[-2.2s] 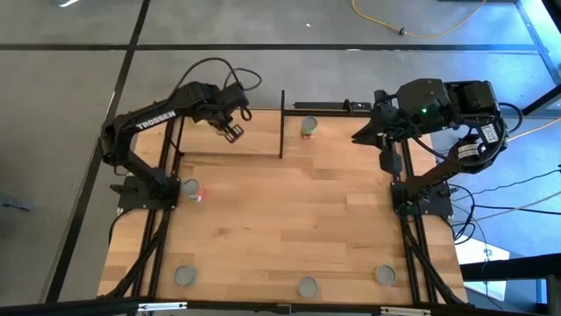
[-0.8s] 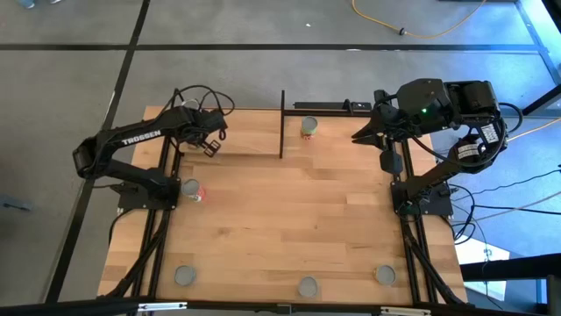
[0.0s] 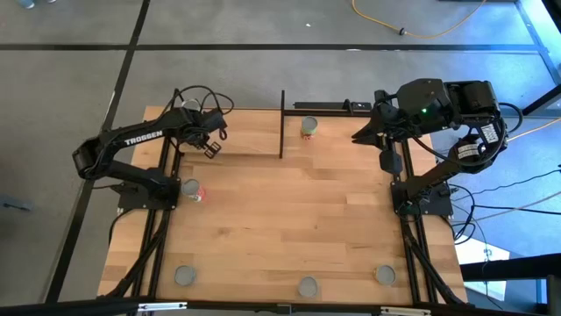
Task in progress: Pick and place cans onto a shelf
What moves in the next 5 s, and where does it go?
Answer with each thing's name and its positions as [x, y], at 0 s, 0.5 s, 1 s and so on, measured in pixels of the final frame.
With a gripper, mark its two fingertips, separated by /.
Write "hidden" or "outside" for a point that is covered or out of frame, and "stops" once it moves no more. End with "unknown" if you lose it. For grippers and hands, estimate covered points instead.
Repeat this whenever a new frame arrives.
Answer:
robot's left gripper: [198, 138]/[199, 139] [198, 139]/[199, 139] [198, 138]/[198, 138] [197, 134]/[197, 134] [210, 139]/[210, 139] [210, 140]/[210, 140] [203, 136]/[203, 136] [208, 143]/[208, 143] [196, 140]/[196, 140] [212, 142]/[212, 142] [205, 164]/[205, 165]

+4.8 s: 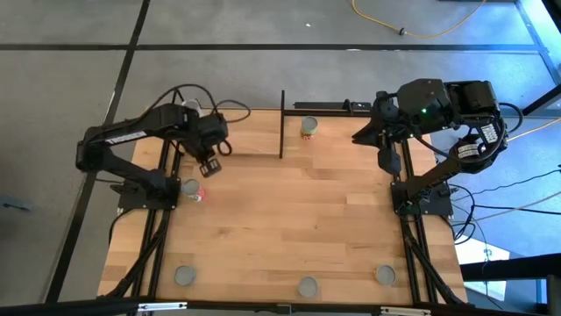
red and white can: [193, 190] [193, 190] [193, 190] [193, 190] [193, 190] [193, 190] [193, 190] [199, 184] [213, 169] [224, 151] [223, 130]
robot's left gripper: [210, 158]/[210, 158] [204, 169]/[206, 173] [189, 188]/[191, 190] [192, 193]/[195, 195] [193, 193]/[195, 196] [193, 193]/[195, 195] [193, 193]/[194, 196] [193, 194]/[193, 195] [205, 181]/[205, 181] [224, 148]/[224, 148] [228, 128]/[228, 129]
robot's right gripper: [352, 142]/[352, 138] [348, 140]/[349, 136] [336, 145]/[337, 140] [330, 148]/[331, 143] stops

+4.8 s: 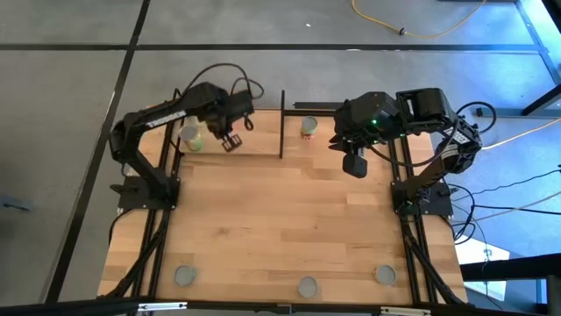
red and white can: [224, 131] [223, 129] [221, 131] [221, 130] [221, 130] [219, 128] [216, 120] [216, 120] [215, 117] hidden [215, 117]
robot's left gripper: [222, 132]/[222, 132] [225, 130]/[226, 131] [223, 131]/[224, 133] [226, 130]/[228, 132] [227, 138]/[227, 138] [223, 131]/[223, 131] [220, 123]/[220, 123] [215, 127]/[215, 127] [215, 122]/[215, 122] [221, 133]/[221, 133] [212, 135]/[212, 135]
robot's right gripper: [329, 148]/[330, 143] [329, 148]/[330, 143] [329, 148]/[330, 143] [329, 148]/[330, 143] [329, 148]/[330, 143] [329, 148]/[330, 143] [327, 147]/[328, 142] [327, 147]/[328, 142] [327, 147]/[328, 142] [332, 126]/[334, 122] [322, 116]/[324, 112]

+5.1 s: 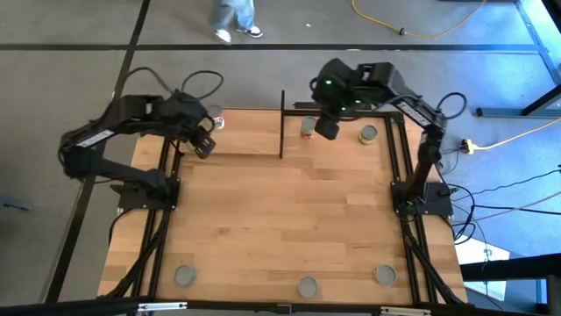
robot's left gripper: [210, 135]/[210, 135] [200, 132]/[200, 132] stops
robot's right gripper: [319, 117]/[321, 112] [307, 125]/[310, 119] [305, 132]/[307, 126] [307, 133]/[309, 127] [310, 131]/[313, 125] [309, 131]/[311, 126] [310, 129]/[310, 128] [309, 131]/[309, 130] [306, 130]/[306, 130] [306, 130]/[307, 129] [312, 116]/[312, 116]

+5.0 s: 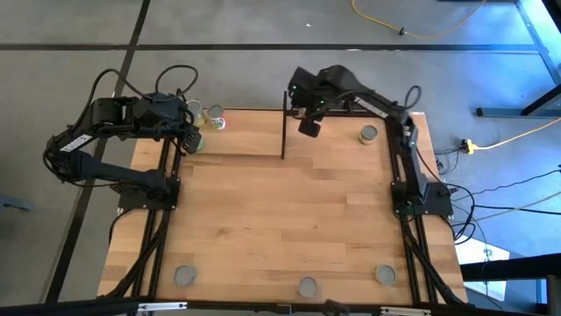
robot's left gripper: [199, 129]/[199, 129] [199, 130]/[199, 130] [200, 132]/[200, 132] [203, 144]/[203, 144] [203, 153]/[203, 153] [203, 156]/[203, 156] [203, 156]/[203, 156] [203, 156]/[203, 156] [213, 157]/[213, 157] [241, 167]/[241, 169] [269, 185]/[267, 190]
robot's right gripper: [312, 116]/[312, 116] [309, 128]/[309, 128] [294, 167]/[294, 166] [287, 179]/[287, 179] [281, 186]/[281, 185] [286, 192]/[286, 192] [287, 194]/[286, 191] [290, 192]/[289, 189] [294, 185]/[293, 181] [316, 172]/[316, 169] [335, 161]/[335, 157]

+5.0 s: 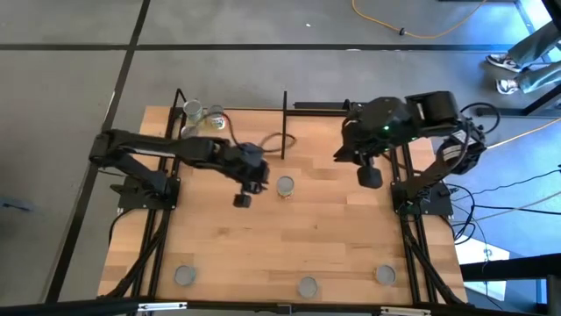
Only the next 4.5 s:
green and orange can: [285, 187] [285, 187] [285, 187] [285, 187] [283, 186] [273, 181] hidden hidden [220, 143] [217, 140]
robot's left gripper: [269, 185]/[267, 190] [286, 195]/[285, 199] [286, 189]/[285, 193] [284, 191]/[283, 195] [283, 194]/[283, 195] [271, 182]/[271, 182] [247, 152]/[247, 152] [233, 141]/[233, 141] [226, 144]/[226, 144] [224, 141]/[224, 141]

